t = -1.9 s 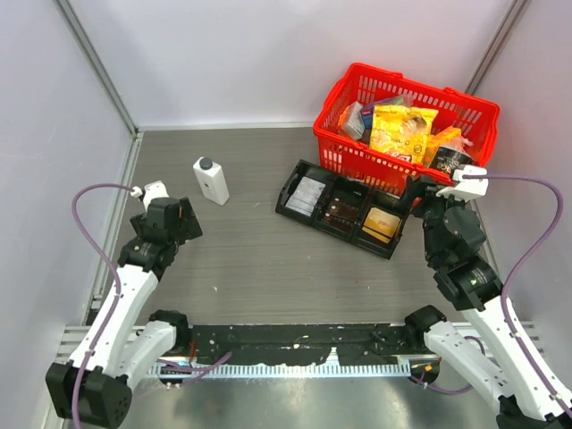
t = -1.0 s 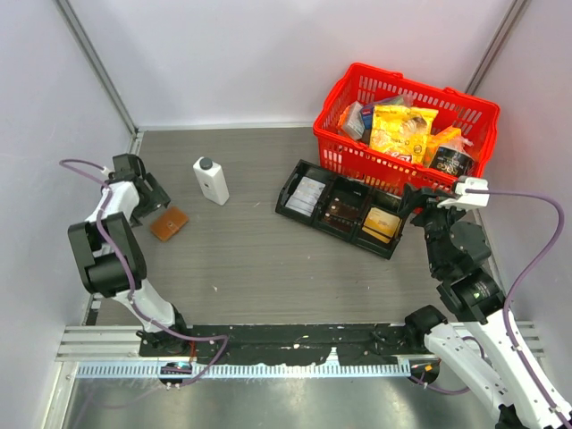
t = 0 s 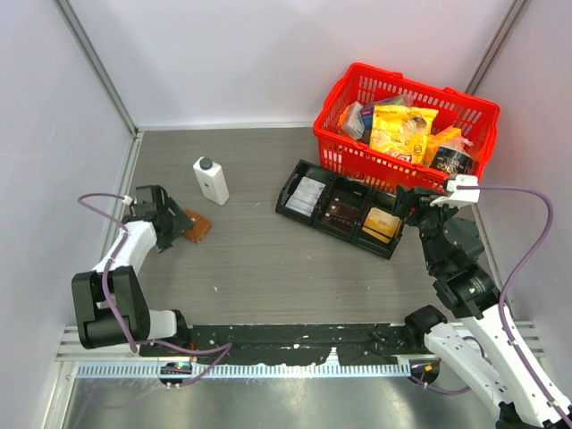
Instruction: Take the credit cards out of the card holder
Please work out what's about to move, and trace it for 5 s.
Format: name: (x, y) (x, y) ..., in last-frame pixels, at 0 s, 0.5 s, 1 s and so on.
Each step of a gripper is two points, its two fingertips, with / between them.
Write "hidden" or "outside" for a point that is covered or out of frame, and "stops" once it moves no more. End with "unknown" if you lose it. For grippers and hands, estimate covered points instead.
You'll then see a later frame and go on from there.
brown leather card holder: (194, 225) (194, 225) (197, 225) (227, 234) (261, 249) (267, 253) (268, 253) (271, 251) (272, 249) (274, 249) hidden
robot's left gripper: (172, 243)/(190, 227) (172, 239)/(185, 223) (174, 233)/(183, 221) (205, 229)/(212, 223) (246, 250)/(255, 244) (244, 259)/(255, 251) (252, 255)/(260, 249) (255, 253)/(259, 250) (257, 251)/(260, 249) (257, 250)/(262, 247) (262, 259)/(282, 258)
robot's right gripper: (399, 185)/(425, 188) (397, 185)/(424, 188) (392, 183)/(419, 184) (363, 188)/(387, 184) (298, 237)/(319, 228) (273, 246)/(287, 239) (267, 252)/(278, 246) (270, 248)/(278, 244) (277, 243)/(277, 243) (294, 243)/(295, 243) (302, 254)/(302, 254)

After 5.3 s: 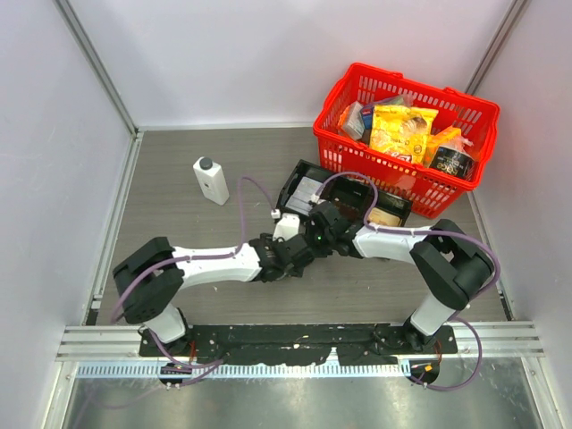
robot's left gripper: (270, 260)/(295, 264) (264, 259)/(290, 262) (253, 252)/(267, 251) (241, 263)/(248, 262) (253, 264)/(254, 264) (256, 266)/(257, 265) (255, 269)/(256, 268) stops
robot's right gripper: (302, 255)/(302, 255) (303, 255)/(303, 255) (302, 257)/(303, 257) (304, 259)/(305, 259) (299, 253)/(309, 252) (286, 245)/(297, 244) (280, 263)/(289, 262) (268, 260)/(278, 259) (267, 261)/(278, 259) (258, 260)/(268, 258) (281, 260)/(292, 258)

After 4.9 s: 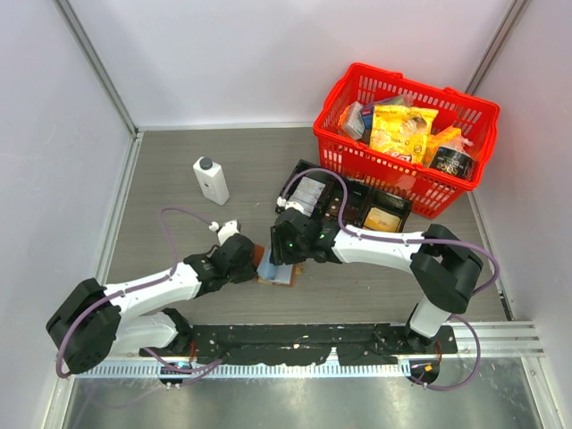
robot's left gripper: (255, 270)/(255, 270) (254, 272)/(254, 271) (254, 272)/(255, 272) (254, 272)/(255, 272) (256, 273)/(257, 272) (244, 272)/(253, 268) (237, 268)/(253, 263) (249, 273)/(253, 272) (252, 276)/(252, 276) (255, 276)/(255, 276) (257, 277)/(257, 277)
robot's right gripper: (272, 261)/(283, 259) (278, 255)/(291, 253) (276, 264)/(288, 262) (276, 265)/(288, 264) (265, 264)/(277, 263) (252, 258)/(263, 256) (265, 250)/(278, 248) (277, 261)/(291, 260) (275, 265)/(289, 264) (262, 265)/(276, 263) (251, 251)/(265, 249)

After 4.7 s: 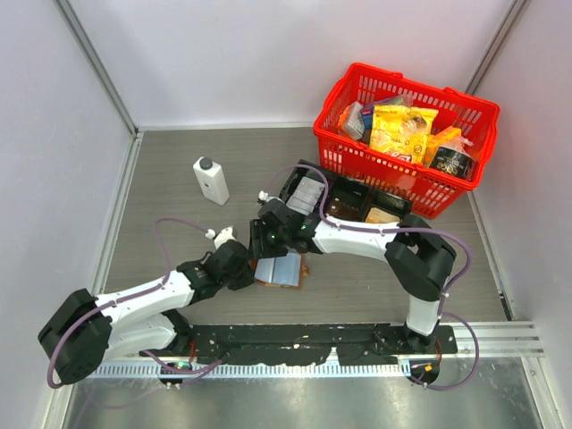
robot's left gripper: (256, 277)/(256, 277) (258, 277)/(258, 277) (259, 277)/(259, 277) (260, 276)/(260, 276) (261, 276)/(261, 276) (261, 276)/(261, 276) (244, 279)/(256, 272) (244, 279)/(247, 277) (239, 282)/(245, 277) (237, 276)/(242, 273) (242, 276)/(245, 274)
robot's right gripper: (248, 258)/(262, 256) (272, 249)/(291, 247) (285, 258)/(304, 258) (282, 261)/(300, 261) (279, 263)/(296, 263) (273, 259)/(290, 258) (270, 261)/(286, 260) (251, 259)/(266, 258) (238, 265)/(251, 263) (263, 258)/(276, 257) (278, 270)/(285, 269)

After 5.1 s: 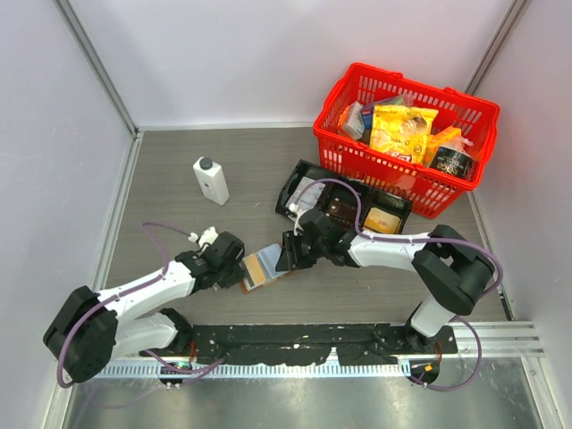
brown leather card holder: (265, 266) (269, 266) (271, 266) (272, 266) (273, 267) (274, 269) (275, 270) (276, 269) stops
gold credit card with black stripe: (253, 270) (256, 268) (259, 267) (260, 267) (260, 267) (262, 268) (264, 269) (266, 268) stops
robot's left gripper: (241, 276)/(244, 275) (244, 272)/(245, 272) (249, 271)/(249, 271) (249, 271)/(249, 271) (250, 271)/(250, 271) (253, 270)/(253, 270) (252, 271)/(252, 271) (255, 270)/(255, 270) (249, 272)/(249, 272) (257, 270)/(257, 270) (261, 273)/(261, 273)
robot's right gripper: (277, 269)/(285, 268) (256, 258)/(264, 258) (259, 261)/(267, 261) (261, 260)/(263, 260) (267, 266)/(268, 266) (269, 270)/(272, 270) (259, 266)/(263, 267) (268, 267)/(270, 268) stops

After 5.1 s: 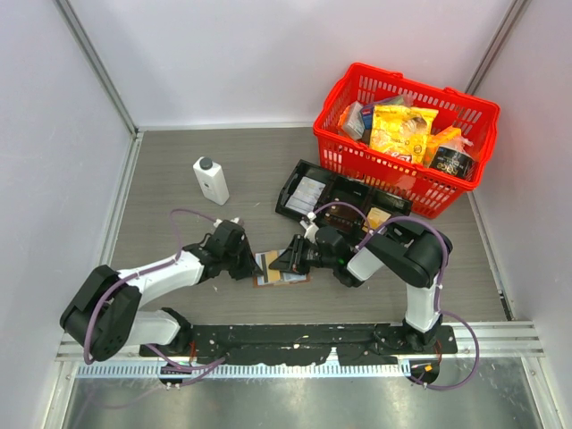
brown leather card holder: (281, 267) (281, 268) (282, 268) (283, 268) (285, 269) (288, 268) (291, 268) stops
gold credit card with black stripe: (271, 266) (273, 267) (275, 267) (277, 267) (281, 268) (281, 267) (282, 265) (282, 266) (284, 266) stops
robot's left gripper: (261, 273)/(261, 273) (263, 272)/(263, 272) (263, 272)/(263, 272) (264, 271)/(264, 271) (261, 270)/(261, 270) (269, 267)/(269, 267) (271, 265)/(271, 265) (274, 256)/(279, 254) stops
robot's right gripper: (270, 267)/(272, 268) (274, 268)/(276, 269) (278, 268)/(280, 269) (284, 268)/(284, 268) (287, 269)/(287, 269) (286, 268)/(286, 268) (289, 268)/(289, 268) (287, 268)/(287, 268) (289, 269)/(289, 269) (291, 269)/(292, 270) (292, 271)/(293, 271)

